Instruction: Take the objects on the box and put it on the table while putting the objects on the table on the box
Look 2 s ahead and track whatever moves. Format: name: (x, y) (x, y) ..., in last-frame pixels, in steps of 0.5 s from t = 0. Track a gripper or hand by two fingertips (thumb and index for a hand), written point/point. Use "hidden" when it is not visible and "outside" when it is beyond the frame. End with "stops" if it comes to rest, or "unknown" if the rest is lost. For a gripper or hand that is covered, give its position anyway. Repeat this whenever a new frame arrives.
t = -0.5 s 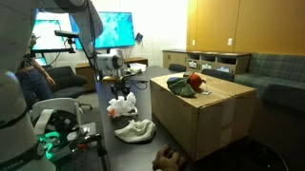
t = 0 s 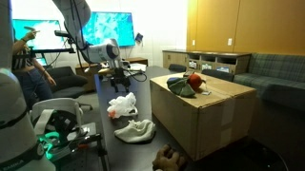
human hand on the left: (34, 33)/(40, 31) (27, 28)/(33, 27) (12, 21)/(18, 20) (5, 12)/(11, 10) outside
gripper: (128, 92)/(118, 92) (129, 92)/(123, 92) (121, 99)/(119, 98) (105, 100)/(108, 97) (92, 82)/(96, 81)

